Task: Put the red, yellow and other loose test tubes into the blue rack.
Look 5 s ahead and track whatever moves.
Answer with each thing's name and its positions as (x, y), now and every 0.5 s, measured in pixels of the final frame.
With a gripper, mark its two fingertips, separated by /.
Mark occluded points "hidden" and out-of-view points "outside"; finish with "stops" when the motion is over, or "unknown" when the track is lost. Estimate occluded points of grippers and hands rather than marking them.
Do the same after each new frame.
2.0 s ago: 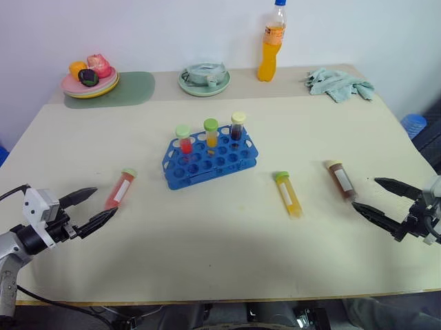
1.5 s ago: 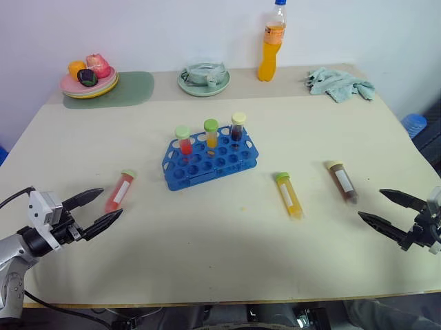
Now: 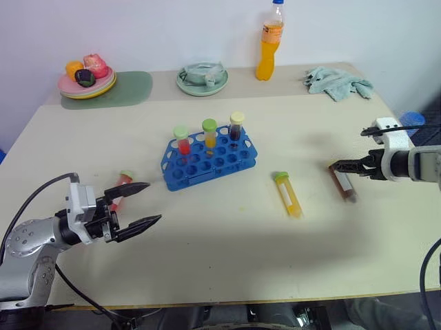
brown test tube with cream cap: (342, 181) (343, 182) (338, 181) (260, 144) (244, 133) (237, 135) (238, 140) (240, 145) stops
left gripper: (150, 184)/(162, 215) (152, 188)/(164, 219) (152, 187)/(165, 218) (159, 182)/(172, 211) (153, 181)/(169, 207) (151, 183)/(168, 209) (151, 183)/(168, 209) (152, 182)/(169, 208) (170, 194)/(181, 225) (183, 212)/(181, 253) (182, 216)/(181, 255)
right gripper: (338, 163)/(331, 166) (332, 168)/(324, 173) (332, 171)/(324, 177) (263, 129)/(249, 140) (249, 119)/(234, 126) (242, 121)/(228, 129) (245, 123)/(229, 135) (252, 122)/(230, 142) (287, 140)/(265, 164) (305, 167)/(285, 184) (293, 177)/(274, 188)

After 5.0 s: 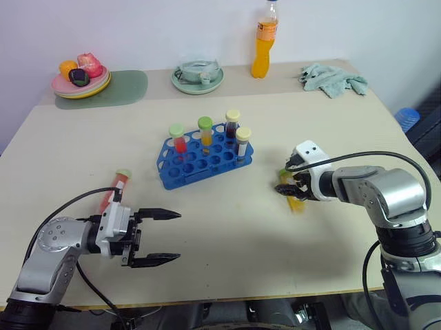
yellow test tube with green cap: (292, 190) (278, 185) (238, 162) (211, 130) (203, 138) (207, 141) (209, 143) (213, 149) (216, 153) (218, 153) (221, 152)
left gripper: (182, 216)/(181, 255) (180, 209)/(182, 247) (172, 196)/(180, 230) (152, 173)/(168, 198) (133, 168)/(154, 190) (134, 166)/(155, 187) (134, 167)/(155, 188) (131, 166)/(154, 185) (119, 159)/(145, 172) (108, 155)/(126, 161) (125, 163)/(124, 169)
right gripper: (293, 177)/(274, 188) (277, 177)/(270, 184) (242, 151)/(232, 163) (216, 117)/(204, 127) (207, 126)/(195, 135) (212, 132)/(201, 139) (214, 135)/(203, 141) (219, 137)/(205, 148) (231, 135)/(210, 157) (255, 145)/(241, 176) (264, 146)/(256, 182)

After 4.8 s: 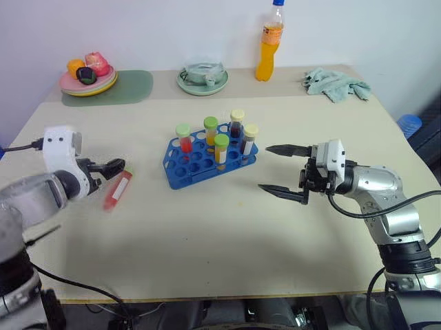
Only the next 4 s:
red test tube with pale green cap: (118, 189) (118, 189) (117, 191) (115, 193) (126, 190) (159, 166) (192, 141) (192, 152) (192, 158)
left gripper: (124, 161)/(122, 168) (127, 165)/(126, 170) (124, 173)/(122, 177) (121, 182)/(117, 185) (131, 186)/(127, 188) (158, 162)/(162, 167) (185, 138)/(196, 145) (186, 148)/(200, 159) (186, 154)/(205, 170)
right gripper: (265, 148)/(258, 185) (263, 142)/(254, 179) (262, 142)/(252, 178) (262, 142)/(251, 178) (263, 144)/(251, 180) (272, 151)/(258, 183) (281, 157)/(265, 187) stops

